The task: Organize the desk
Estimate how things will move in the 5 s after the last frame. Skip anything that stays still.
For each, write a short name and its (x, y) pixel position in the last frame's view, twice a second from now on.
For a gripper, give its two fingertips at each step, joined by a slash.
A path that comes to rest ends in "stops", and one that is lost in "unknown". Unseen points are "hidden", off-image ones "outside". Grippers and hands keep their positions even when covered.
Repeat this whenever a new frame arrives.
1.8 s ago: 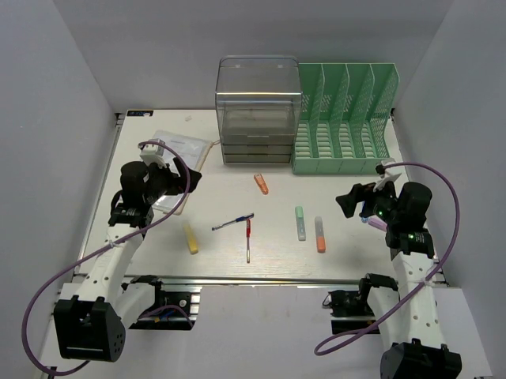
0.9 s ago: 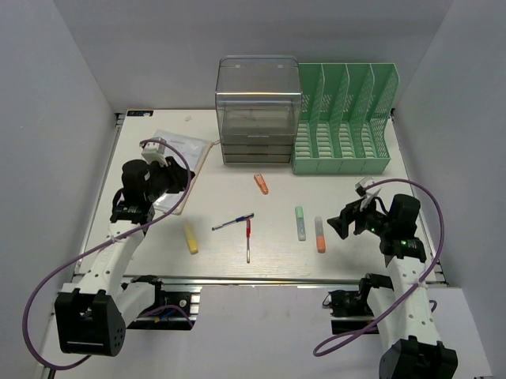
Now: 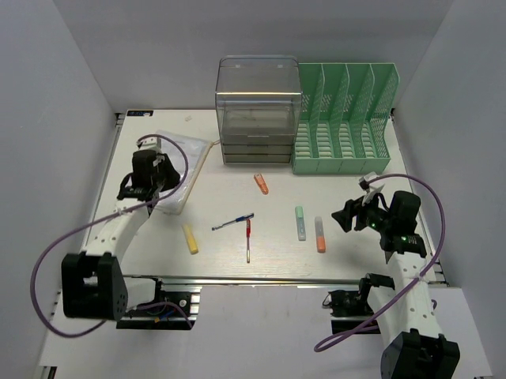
translucent document pouch: (170, 171) (170, 171) (170, 171) (166, 173) (162, 175) (158, 177) (161, 174) (170, 162) (174, 146) (171, 135) (177, 133)
robot's left gripper: (172, 177)/(179, 175) (179, 168)/(198, 168) (182, 179)/(199, 180) (180, 179)/(193, 180) (182, 181)/(185, 181) (178, 189)/(179, 189) (171, 169)/(172, 169) (167, 145)/(168, 145) (168, 128)/(169, 128) (163, 117)/(164, 117) (169, 110)/(170, 110)
robot's right gripper: (333, 213)/(348, 205) (335, 208)/(352, 200) (335, 209)/(352, 201) (335, 209)/(352, 201) (335, 209)/(352, 201) (336, 209)/(353, 200) (334, 210)/(350, 202) (322, 218)/(334, 205) (314, 218)/(323, 204) (295, 207)/(300, 193) (253, 174)/(255, 165)

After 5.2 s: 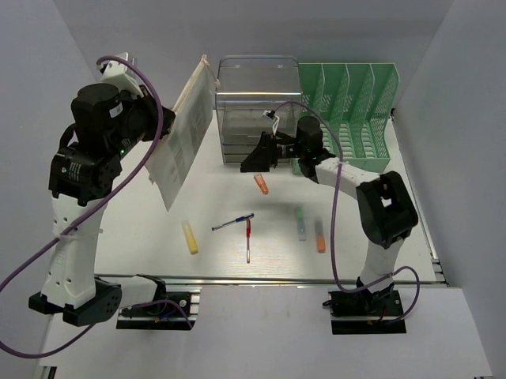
translucent document pouch: (181, 133) (184, 133) (186, 134) (187, 133) (183, 133) (178, 132) (177, 128) (186, 123) (195, 124) (240, 108) (314, 63)
robot's left gripper: (171, 112)/(172, 112) (177, 111)/(178, 110) (180, 111)/(181, 111) (183, 110)/(184, 110) (177, 109)/(178, 108) (167, 101)/(167, 100) (154, 96)/(154, 95) (148, 101)/(148, 100) (152, 105)/(152, 104) (113, 117)/(138, 94) (128, 130)/(157, 115)
robot's right gripper: (241, 169)/(241, 165) (220, 165)/(220, 171) (203, 149)/(200, 155) (202, 138)/(199, 147) (204, 129)/(199, 139) (203, 125)/(195, 133) (217, 120)/(207, 126) (238, 111)/(229, 113) (240, 119)/(238, 119) (272, 128)/(271, 125) (338, 75)/(341, 73)

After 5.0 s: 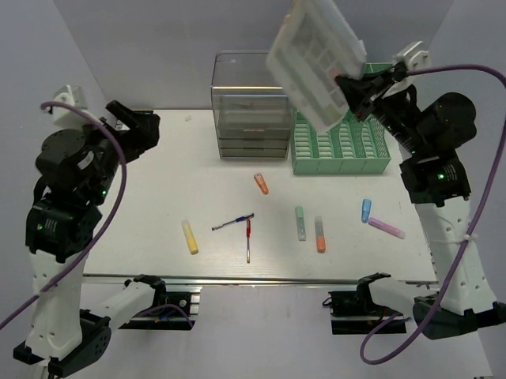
translucent document pouch: (316, 62) (378, 72) (371, 81) (393, 77) (376, 92) (369, 96) (370, 91) (364, 104) stops
robot's left gripper: (128, 130)/(157, 115) (154, 146)/(183, 140) (162, 163)/(191, 162) (161, 168)/(191, 168) (162, 175)/(191, 175) (160, 177)/(189, 177) (160, 178)/(189, 178) (160, 178)/(189, 178) (164, 178)/(193, 179) (183, 169)/(209, 170) (222, 170)/(223, 170)
robot's right gripper: (338, 75)/(341, 73) (387, 80)/(390, 79) (383, 84)/(385, 83) (409, 78)/(412, 77) (389, 89)/(391, 89) (379, 93)/(381, 93) (378, 88)/(380, 88) (371, 105)/(376, 105) (362, 111)/(388, 107) (378, 99)/(410, 87) (332, 176)/(337, 172)

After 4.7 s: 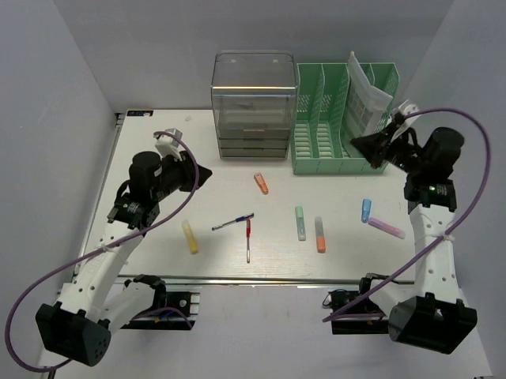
robot's left gripper: (208, 171)/(211, 171) (220, 172)/(229, 168) (225, 165)/(232, 158) (237, 150)/(241, 145) (246, 139)/(250, 134) (246, 134)/(250, 129) (247, 132)/(250, 127) (247, 128)/(248, 126) (248, 128)/(248, 127) (249, 133)/(250, 131) (250, 134)/(251, 132)
robot's right gripper: (352, 140)/(352, 140) (324, 186)/(335, 174) (321, 194)/(332, 184) stops

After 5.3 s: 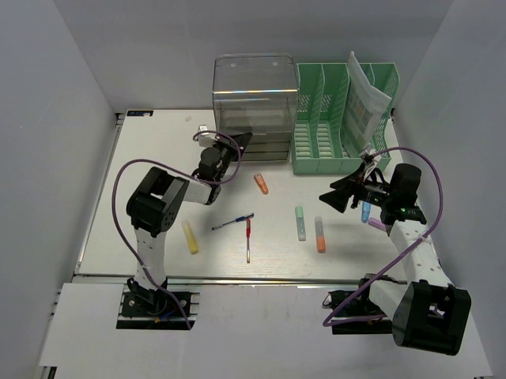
clear lidded drawer organizer: (255, 107) (257, 98) stops
robot's left gripper: (250, 134)/(251, 132) (250, 112)/(251, 110) stops
robot's right gripper: (320, 196)/(331, 184) (320, 196)/(331, 184) (320, 198)/(331, 185) (310, 194)/(325, 181) (284, 222)/(288, 203) (255, 213)/(256, 195) (249, 212)/(249, 194) (253, 218)/(250, 202) (253, 220)/(248, 208) (250, 218)/(247, 210) (250, 216)/(250, 215)

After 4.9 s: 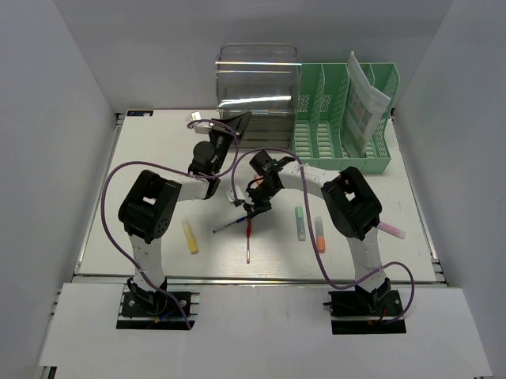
blue pen: (233, 223) (248, 190) (263, 153) (273, 129) (271, 118) (269, 114) (269, 109) (268, 104) stops
robot's right gripper: (250, 216)/(250, 215) (264, 201)/(264, 200) (281, 159)/(281, 157) (291, 139)/(291, 138) (290, 126)/(290, 125) (287, 122)/(287, 121) (283, 124)/(284, 113) (282, 131)/(284, 117) (278, 151)/(280, 139) (279, 223)/(269, 210) (261, 240)/(251, 233)

